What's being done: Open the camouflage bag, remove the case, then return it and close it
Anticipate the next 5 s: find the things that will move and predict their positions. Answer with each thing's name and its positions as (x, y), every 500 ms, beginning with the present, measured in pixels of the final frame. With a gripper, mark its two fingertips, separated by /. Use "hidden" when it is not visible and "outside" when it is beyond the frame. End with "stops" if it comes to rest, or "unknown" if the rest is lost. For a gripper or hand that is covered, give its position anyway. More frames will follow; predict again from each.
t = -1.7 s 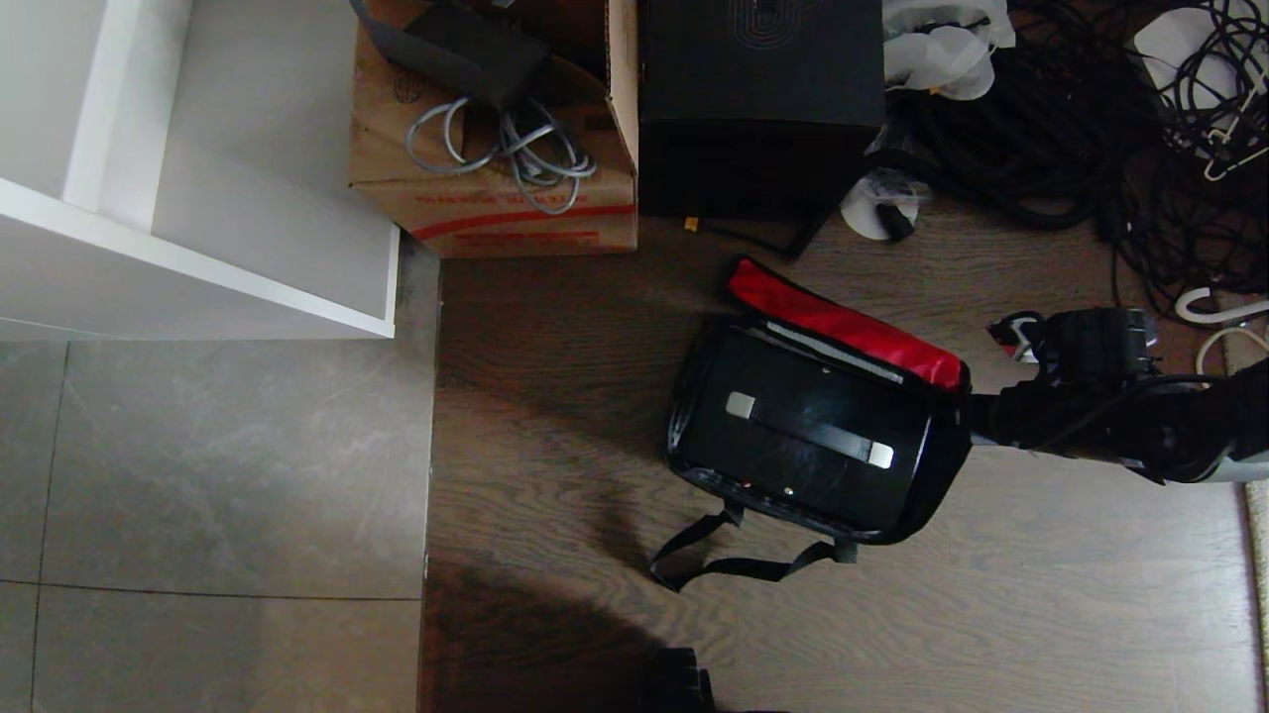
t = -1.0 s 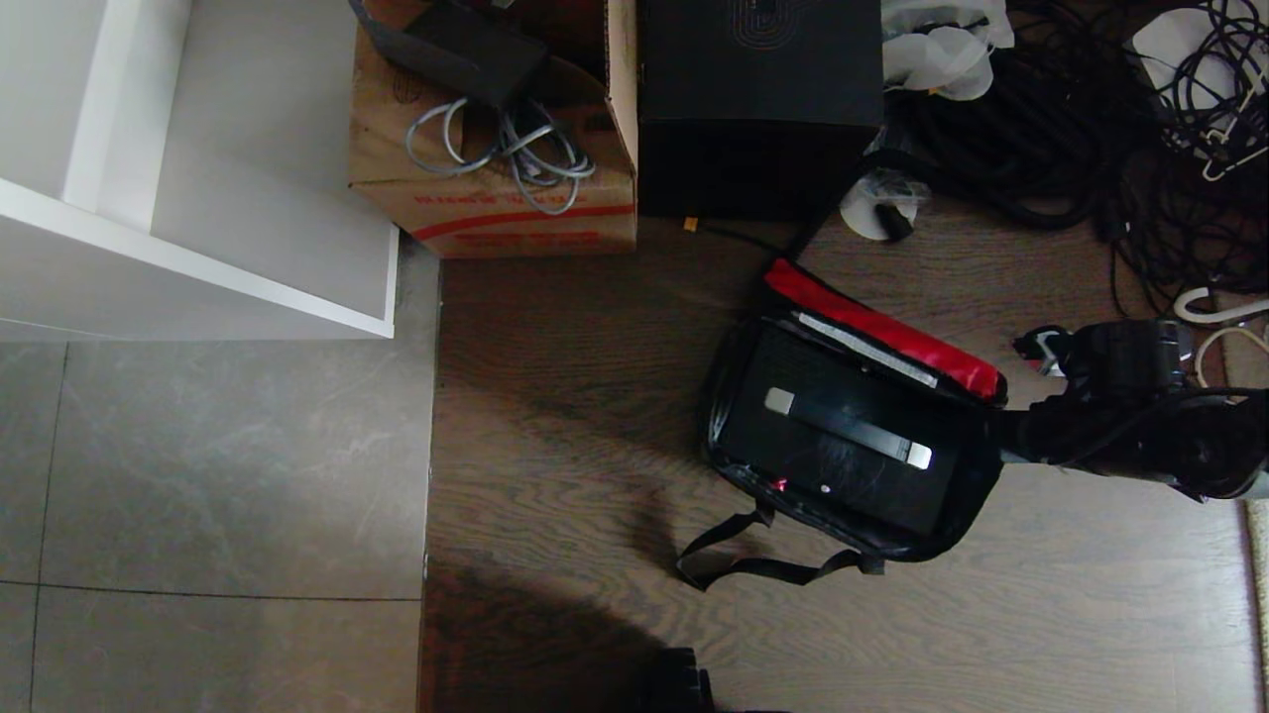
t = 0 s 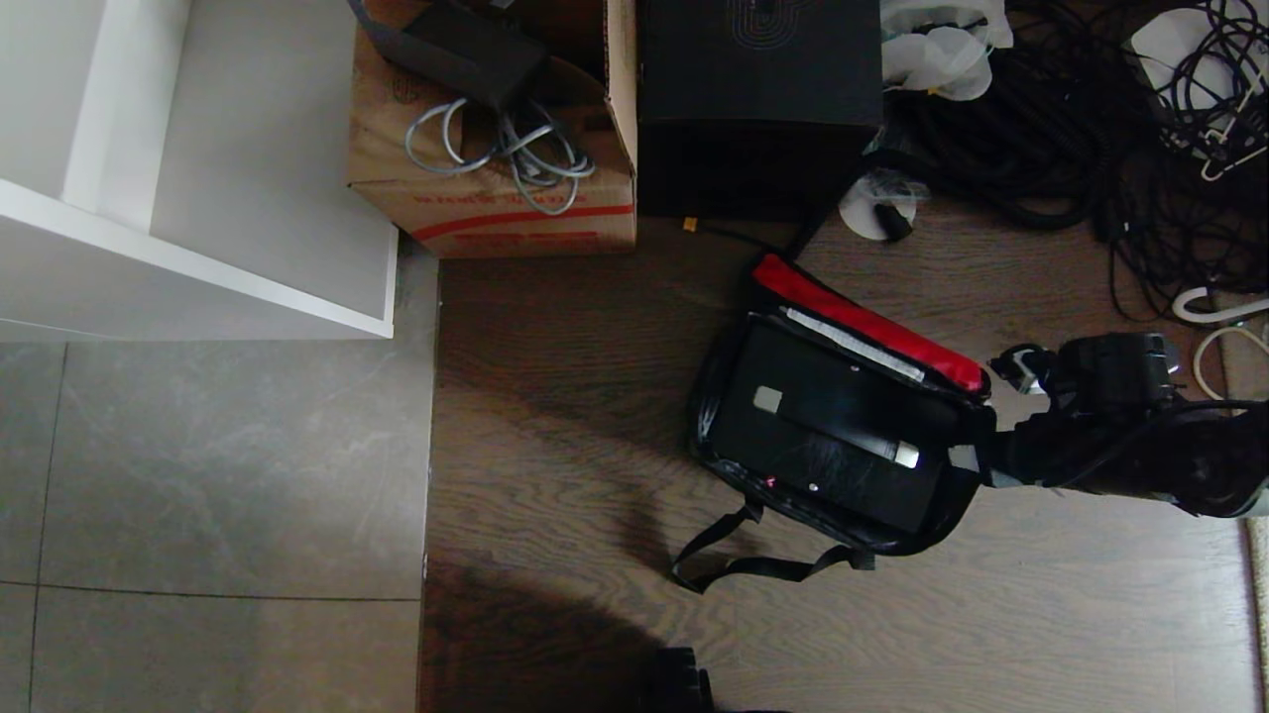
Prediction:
black bag with red-lined lid: (839, 414) (839, 414) (839, 414) (839, 414) (839, 414) (839, 414) (838, 405) (836, 383) (834, 361) stops
black case with handle: (833, 426) (833, 426) (833, 426) (833, 426) (833, 426) (833, 426) (832, 417) (831, 394) (829, 371) stops
robot's right gripper: (942, 460)/(994, 452) (932, 477)/(995, 452) (896, 505)/(967, 455) (879, 471)/(932, 389) (884, 463)/(946, 379) (886, 463)/(950, 380) (883, 464)/(946, 381) (882, 462)/(945, 379) (877, 454)/(942, 373) stops

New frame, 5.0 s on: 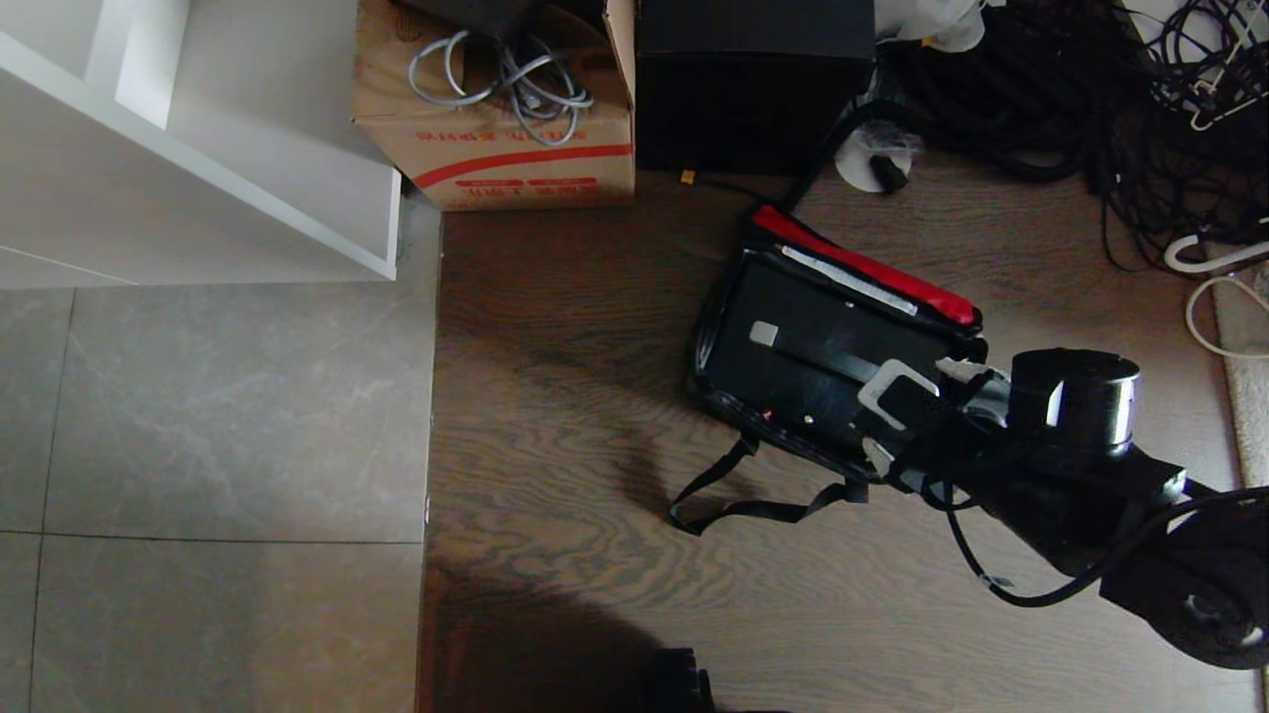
black case with handle: (829, 362) (829, 362) (829, 362) (829, 362) (829, 362) (832, 352) (837, 337) (839, 331) (839, 329) (837, 337) (835, 347)
robot's right gripper: (870, 450)/(935, 370) (847, 421)/(921, 353) (805, 384)/(871, 313) (822, 376)/(877, 304) (830, 377)/(887, 307) (845, 359)/(902, 294) (861, 329)/(924, 268) (852, 329)/(915, 272) (831, 334)/(885, 272) (829, 339)/(878, 275) (841, 336)/(869, 301)

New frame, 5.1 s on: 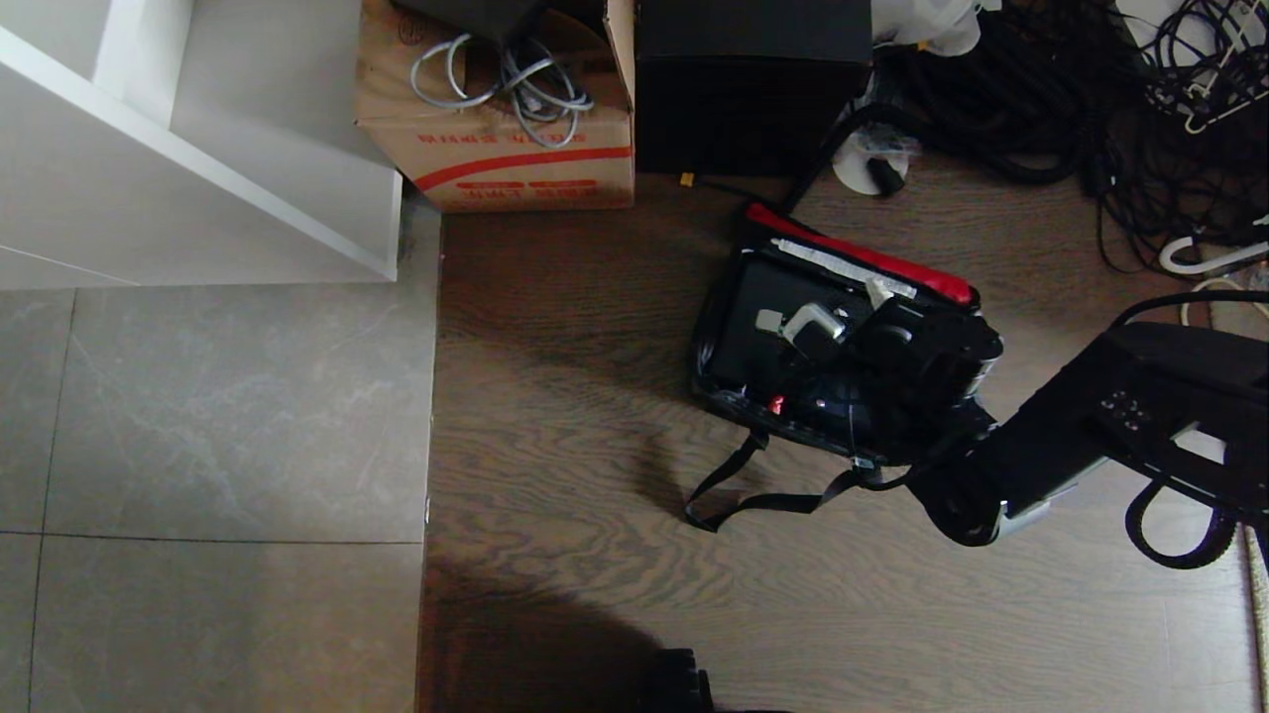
black bag with red-lined lid: (837, 341) (857, 336) (873, 326) stops
black case with handle: (835, 349) (852, 341) (874, 321) (893, 319) (924, 303) (994, 284) (1077, 267) (1166, 264) (1155, 272) (1137, 282) (1118, 291)
robot's right gripper: (843, 335)/(868, 303) (867, 319)/(874, 311) (903, 271)/(912, 263) (927, 268)/(937, 258) (958, 236)/(970, 225) (1041, 199)/(1057, 186) (1176, 171)/(1196, 157) outside outside outside (1256, 245)/outside

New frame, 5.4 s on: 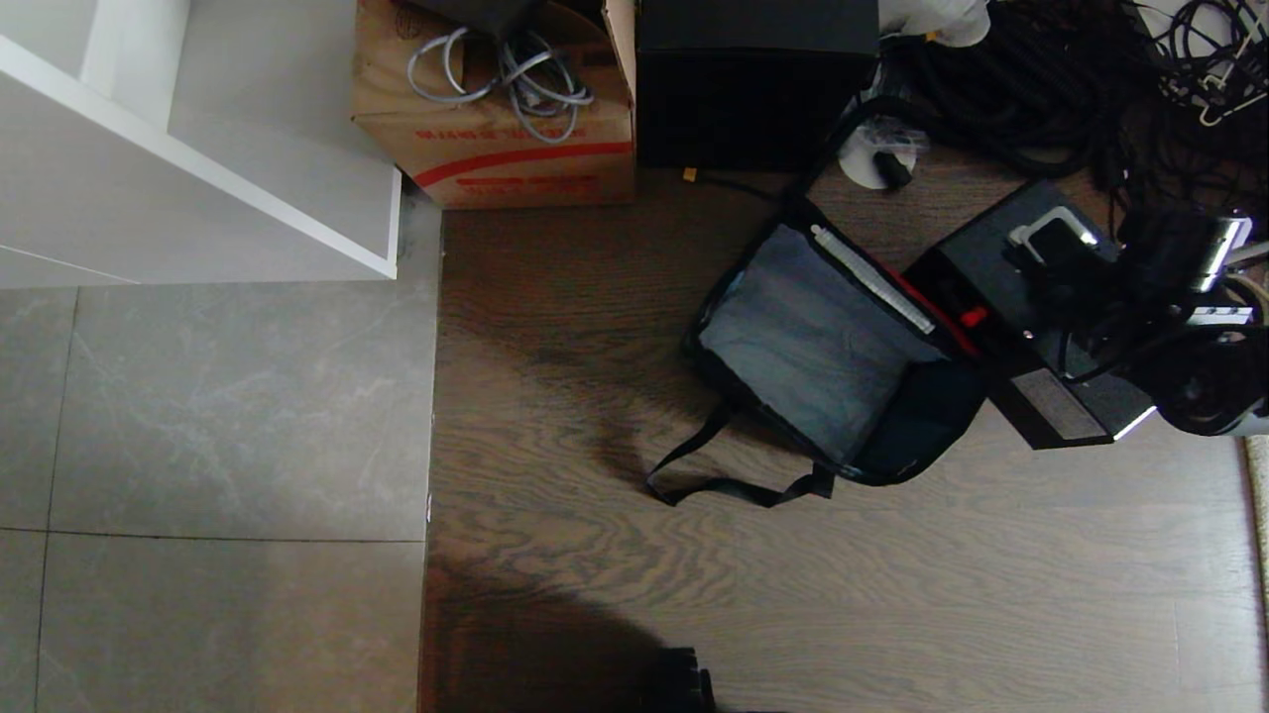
black bag with red-lined lid: (839, 345) (795, 365) (763, 370) (758, 375) stops
black case with handle: (1037, 317) (961, 318) (924, 331) (931, 330) stops
robot's right gripper: (1138, 260)/(1150, 253) (1023, 281)/(1032, 274) (950, 334)/(975, 309) (893, 438)/(929, 381) (946, 459)/(1004, 382) (1158, 544)/(1178, 529) outside outside outside outside outside

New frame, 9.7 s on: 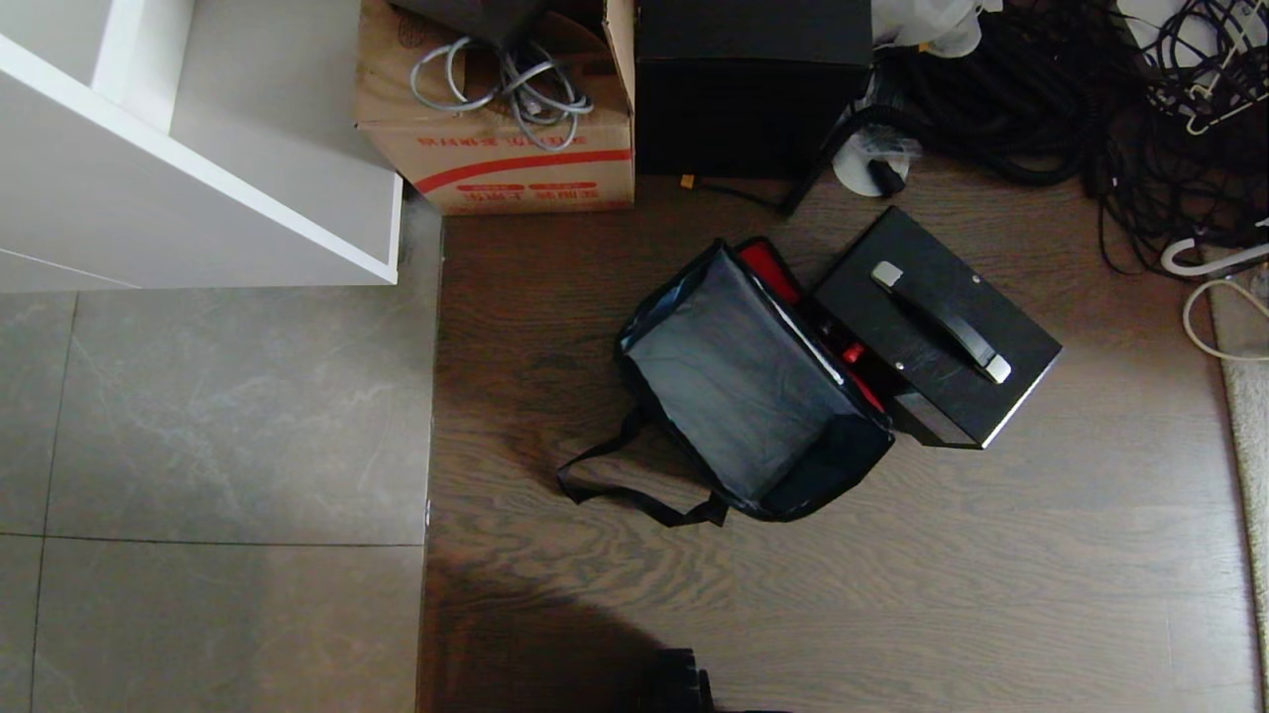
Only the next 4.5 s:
black bag with red-lined lid: (754, 378) (754, 378) (754, 378) (754, 378) (754, 378) (753, 380) (752, 382) (750, 390) (748, 399) (746, 404)
black case with handle: (936, 329) (936, 329) (936, 329) (936, 329) (936, 329) (933, 331) (931, 334) (922, 343) (913, 353) (908, 358)

